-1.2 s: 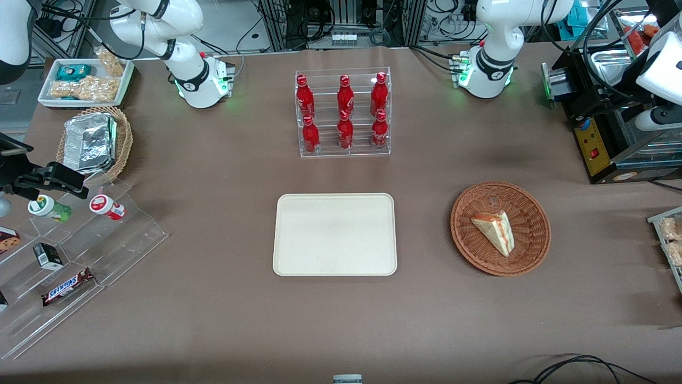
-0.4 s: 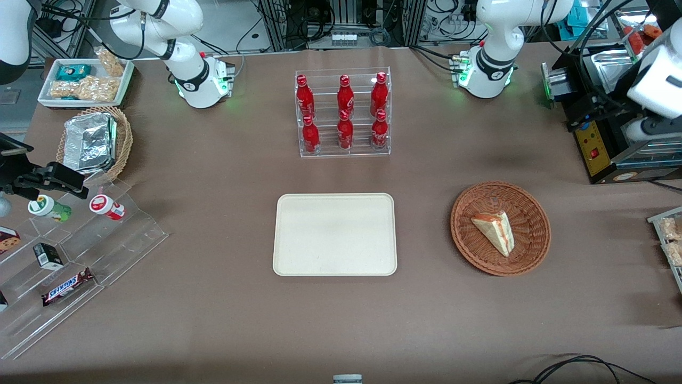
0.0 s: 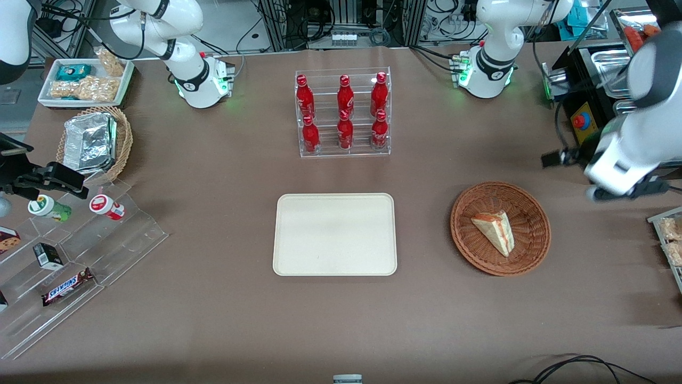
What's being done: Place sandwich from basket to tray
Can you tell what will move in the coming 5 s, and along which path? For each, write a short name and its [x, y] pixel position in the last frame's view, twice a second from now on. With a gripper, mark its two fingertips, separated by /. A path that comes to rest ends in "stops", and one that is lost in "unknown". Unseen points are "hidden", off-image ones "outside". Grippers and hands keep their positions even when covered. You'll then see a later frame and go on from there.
triangular sandwich: [494, 231] [494, 231] [494, 231] [494, 231] [496, 231] [483, 230] [413, 231] [357, 229] [339, 233] [335, 239] [335, 239]
gripper: [545, 164]/[584, 158] [520, 223]/[549, 207] [499, 236]/[522, 218] [486, 234]/[508, 216] [486, 230]/[499, 217] [490, 224]/[499, 218] [405, 221]/[411, 220] [354, 213]/[359, 213] [340, 221]/[345, 221] [327, 230]/[343, 228] [333, 232]/[362, 225]

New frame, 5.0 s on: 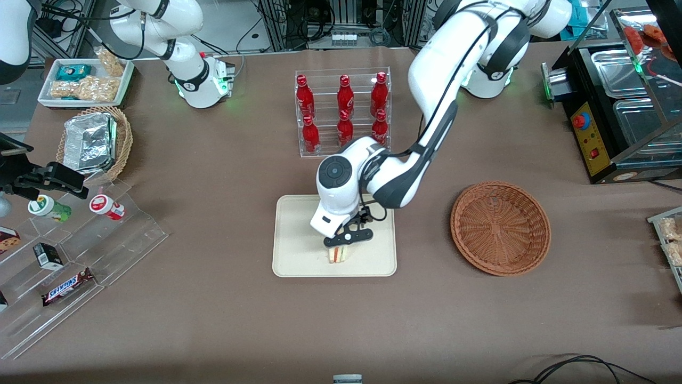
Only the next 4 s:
gripper: [332, 232]/[361, 226] [381, 210]/[417, 204] [496, 178]/[537, 172] [582, 154]/[624, 149] [597, 135]/[641, 129] [582, 133]/[627, 129] [579, 132]/[624, 127] [575, 132]/[621, 128] [572, 138]/[617, 134]

